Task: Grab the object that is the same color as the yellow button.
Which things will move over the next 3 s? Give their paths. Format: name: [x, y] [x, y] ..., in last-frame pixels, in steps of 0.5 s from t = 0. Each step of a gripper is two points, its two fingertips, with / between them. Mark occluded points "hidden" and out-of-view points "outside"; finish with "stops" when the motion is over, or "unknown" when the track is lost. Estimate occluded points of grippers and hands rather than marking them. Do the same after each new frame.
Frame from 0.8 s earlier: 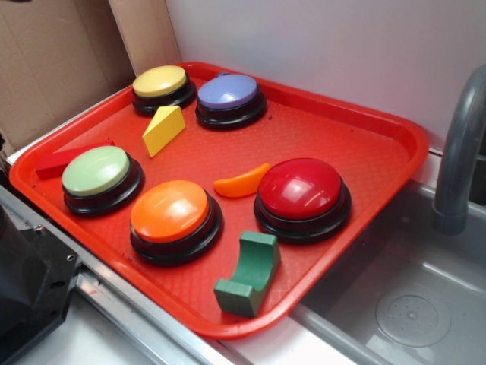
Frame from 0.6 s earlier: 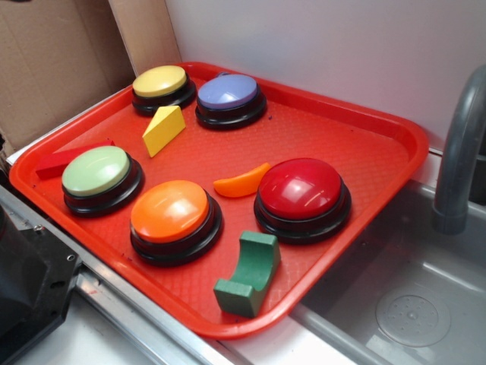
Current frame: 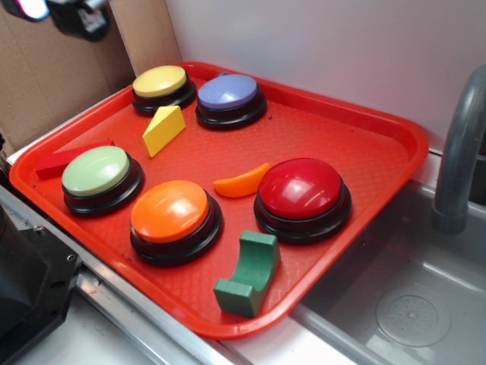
yellow triangular block: [164, 130] [164, 130] [164, 130] [164, 130] [156, 130] [156, 126] [176, 84]
robot's right gripper: [45, 22]/[93, 35] [101, 69]/[153, 80] [110, 96]/[160, 107] [127, 125]/[171, 134] [135, 138]/[171, 144] [145, 133]/[163, 136] [165, 78]/[185, 83]

